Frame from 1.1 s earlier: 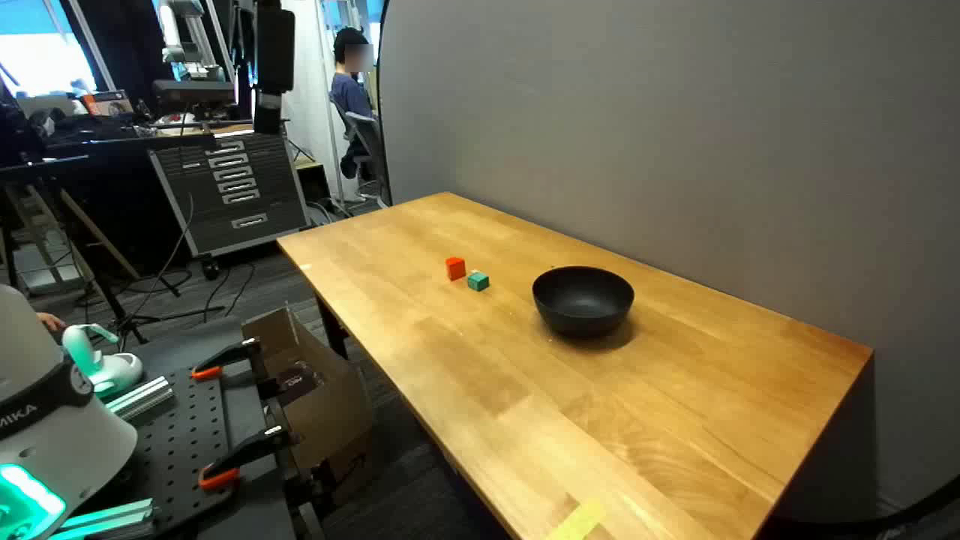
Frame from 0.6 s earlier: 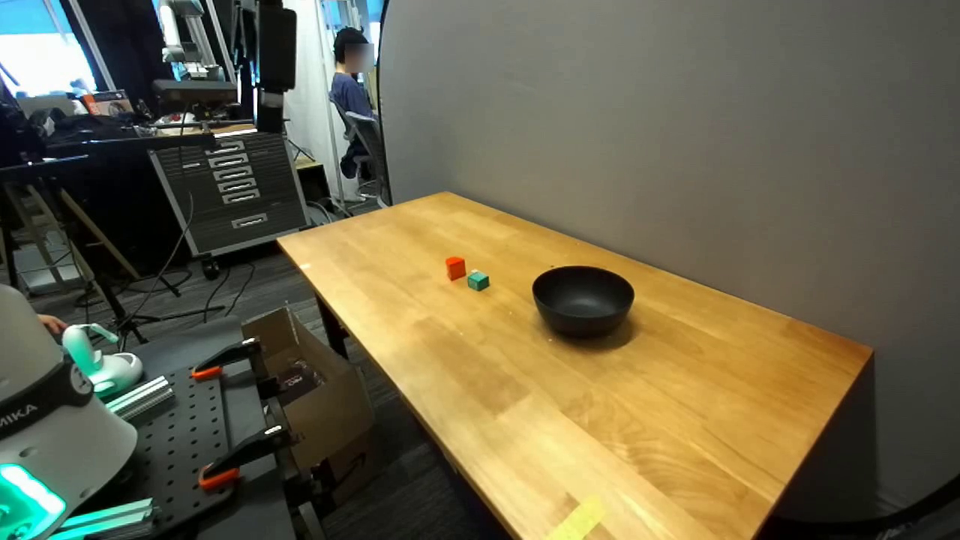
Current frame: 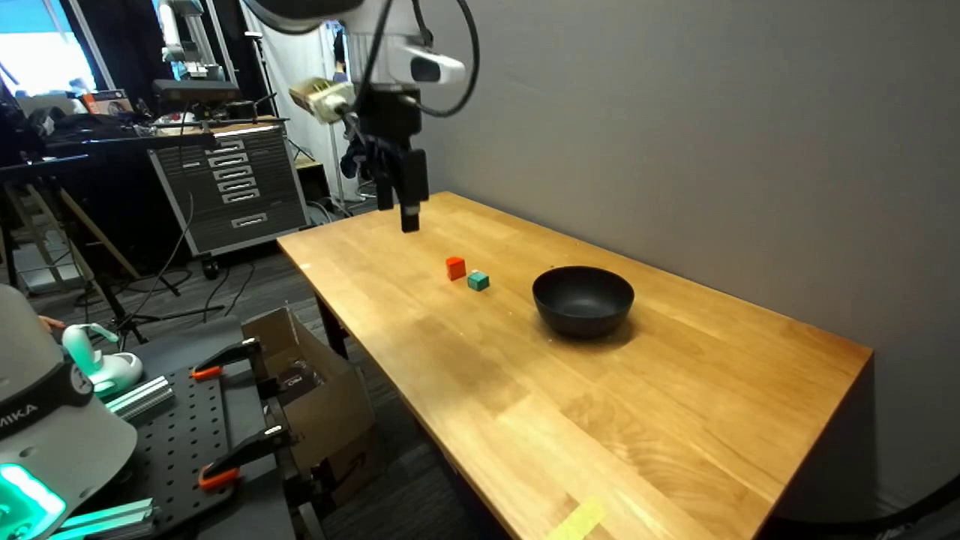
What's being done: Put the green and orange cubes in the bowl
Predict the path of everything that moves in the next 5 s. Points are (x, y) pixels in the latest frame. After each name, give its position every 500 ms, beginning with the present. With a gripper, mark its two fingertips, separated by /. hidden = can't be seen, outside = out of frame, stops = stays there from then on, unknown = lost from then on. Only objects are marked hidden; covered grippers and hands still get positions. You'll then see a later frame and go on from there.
green cube: (478, 280) (478, 280) (478, 280) (478, 280) (478, 280) (477, 278) (478, 278) (492, 273) (528, 256) (555, 280) (581, 309)
gripper: (412, 232)/(388, 213) (464, 286)/(436, 267) (493, 281)/(463, 265) (504, 291)/(475, 275) (502, 288)/(474, 272) (493, 281)/(464, 266) (488, 283)/(466, 271) (489, 288)/(477, 281) (533, 265)/(521, 260) (562, 259)/(551, 255) (551, 262)/(528, 252)

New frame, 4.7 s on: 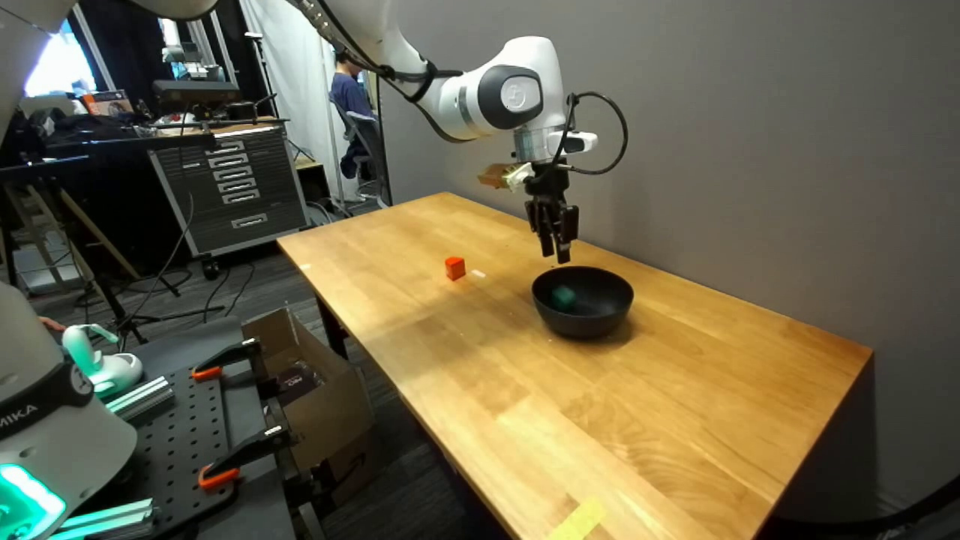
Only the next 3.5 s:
green cube: (562, 297) (590, 315) stops
orange cube: (456, 268) (456, 268) (456, 268) (456, 268) (456, 268) (455, 268) (490, 251) (558, 208)
gripper: (564, 262)/(550, 256) (534, 259)/(512, 247) (495, 255)/(475, 242) (472, 264)/(452, 249) (464, 272)/(442, 257) (462, 281)/(448, 272) (497, 261)/(487, 256) (568, 217)/(558, 213)

